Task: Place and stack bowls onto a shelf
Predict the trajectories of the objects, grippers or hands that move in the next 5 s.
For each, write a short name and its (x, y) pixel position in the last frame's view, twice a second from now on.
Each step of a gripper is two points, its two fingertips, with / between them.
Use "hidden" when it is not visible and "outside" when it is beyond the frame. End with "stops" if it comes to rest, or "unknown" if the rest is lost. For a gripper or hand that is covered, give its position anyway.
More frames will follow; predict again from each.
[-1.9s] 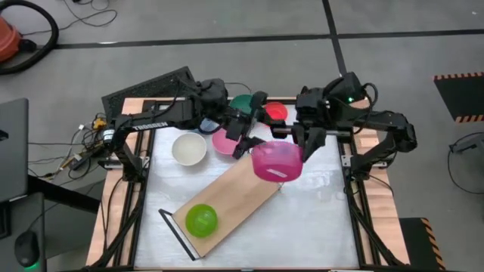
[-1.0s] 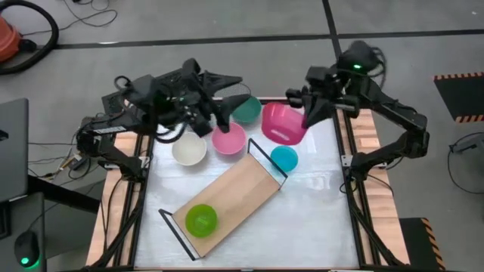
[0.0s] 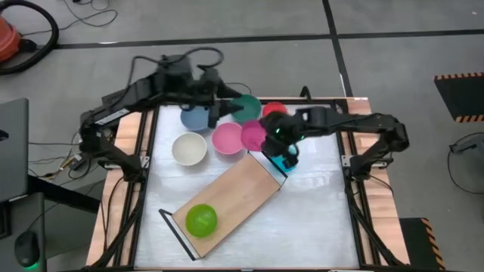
translucent magenta bowl: (256, 136) (253, 134) (250, 139) (247, 141) (231, 142) (210, 179) (199, 204) (200, 212) (202, 218) stops
robot's left gripper: (243, 97)/(244, 108) (244, 118)/(248, 124) (239, 125)/(244, 131) (241, 130)/(241, 130) (227, 134)/(227, 134) (204, 162)/(204, 162) (206, 184)/(206, 184) (196, 201)/(196, 201) (196, 204)/(196, 204) (199, 206)/(199, 206) (198, 206)/(199, 208)
robot's right gripper: (263, 150)/(263, 150) (261, 149)/(260, 149) (260, 152)/(260, 152) (257, 156)/(257, 155) (267, 161)/(263, 149) (290, 148)/(288, 134) (294, 141)/(293, 126) (298, 142)/(296, 127) stops

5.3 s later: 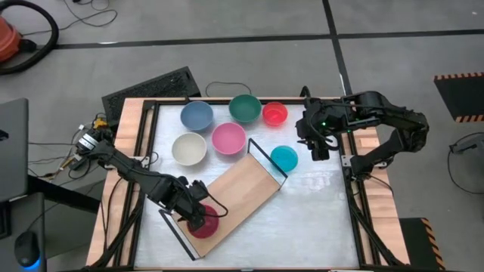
red bowl: (275, 114) (275, 114) (275, 114) (275, 114) (276, 113) (265, 132) (255, 152) (244, 171) (231, 178) (228, 181) (228, 183)
robot's left gripper: (197, 203)/(200, 210) (194, 153)/(199, 157) (190, 137)/(195, 141) (191, 138)/(196, 142) (190, 134)/(195, 138) (196, 118)/(202, 121) (229, 132)/(233, 135) (222, 155)/(226, 157) (211, 157)/(216, 159) (216, 167)/(220, 170) (219, 168)/(223, 171)
robot's right gripper: (299, 142)/(297, 128) (288, 121)/(289, 108) (282, 122)/(283, 112) (279, 130)/(278, 121) (281, 121)/(280, 121) (284, 120)/(284, 120) (273, 160)/(273, 160) (256, 182)/(256, 182) (244, 190)/(243, 190) (240, 191)/(240, 191) (239, 193)/(239, 193)

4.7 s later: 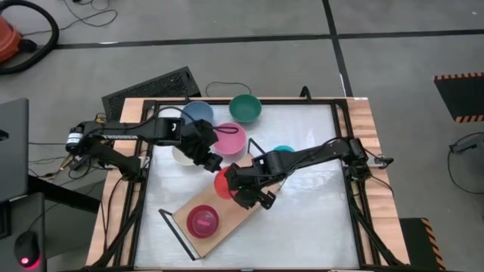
red bowl: (229, 183) (228, 183) (226, 181) (226, 179) (225, 178) (224, 177) (211, 178) (193, 200) (195, 216) (201, 221) (202, 222)
robot's left gripper: (217, 168)/(221, 171) (220, 165)/(224, 168) (215, 167)/(219, 170) (213, 175)/(218, 178) (216, 178)/(218, 179) (217, 174)/(217, 174) (209, 170)/(209, 170) (186, 191)/(186, 191) (189, 203)/(189, 203) (195, 210)/(195, 210) (194, 209)/(195, 212)
robot's right gripper: (240, 191)/(240, 191) (239, 195)/(239, 194) (239, 191)/(239, 191) (238, 187)/(238, 187) (242, 191)/(242, 191) (243, 193)/(235, 183) (255, 185)/(247, 172) (268, 163)/(265, 147) (271, 148)/(270, 132) stops

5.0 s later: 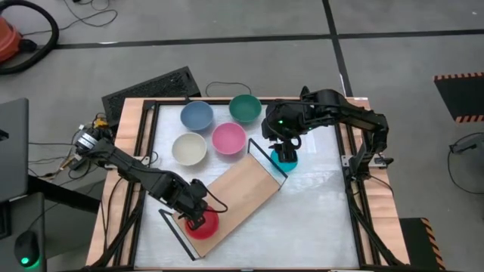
translucent turquoise bowl: (284, 159) (284, 159) (284, 159) (284, 159) (287, 155) (290, 150) (285, 120) (259, 146) (242, 166) (235, 170) (234, 169)
robot's left gripper: (194, 209)/(195, 212) (190, 203)/(195, 212) (187, 179)/(193, 186) (188, 164)/(194, 171) (189, 156)/(196, 163) (188, 153)/(195, 159) (210, 143)/(215, 153) (220, 138)/(224, 149) (209, 141)/(215, 147) (219, 156)/(225, 162) (221, 161)/(225, 164)
robot's right gripper: (271, 148)/(270, 132) (271, 148)/(270, 132) (278, 133)/(280, 120) (291, 151)/(296, 141) (292, 153)/(297, 145) (293, 143)/(293, 143) (289, 107)/(289, 107) (262, 139)/(262, 139) (246, 157)/(246, 157) (237, 160)/(237, 160) (238, 160)/(238, 160)

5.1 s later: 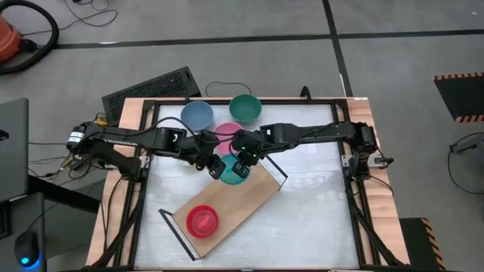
translucent turquoise bowl: (234, 169) (229, 178) (216, 189) (198, 218) (200, 221) stops
robot's left gripper: (222, 161)/(224, 163) (221, 167)/(221, 167) (212, 178)/(212, 178) (198, 201)/(198, 201) (199, 205)/(199, 205) (200, 205)/(200, 205) (199, 203)/(200, 211) (195, 202)/(196, 207) (198, 212)/(198, 212) (200, 209)/(200, 209) (196, 156)/(197, 160)
robot's right gripper: (238, 161)/(238, 161) (236, 175)/(237, 170) (259, 165)/(259, 158) (280, 156)/(280, 148) (282, 160)/(283, 152) stops

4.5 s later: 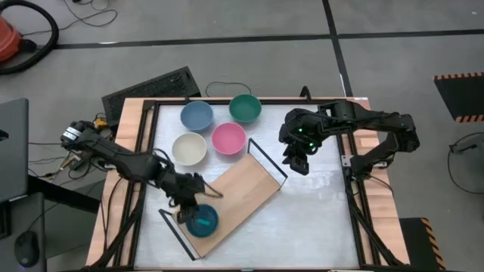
white bowl: (189, 150) (189, 150) (189, 150) (189, 150) (210, 157) (230, 165) (236, 174) (238, 184) (240, 190) stops
robot's left gripper: (200, 209)/(200, 209) (196, 156)/(197, 160) (196, 156)/(199, 164) (196, 161)/(197, 164) (206, 160)/(206, 160) (234, 181)/(234, 181) (238, 199)/(238, 199) (239, 204)/(239, 204) (238, 209)/(238, 210) (233, 194)/(233, 203) (216, 124)/(218, 133)
robot's right gripper: (283, 164)/(284, 156) (283, 161)/(283, 154) (286, 148)/(288, 141) (287, 147)/(288, 140) (289, 148)/(290, 140) (289, 147)/(290, 139) (288, 146)/(289, 139) (286, 146)/(287, 139) (286, 146)/(287, 139) (286, 147)/(288, 139) (292, 149)/(294, 141)

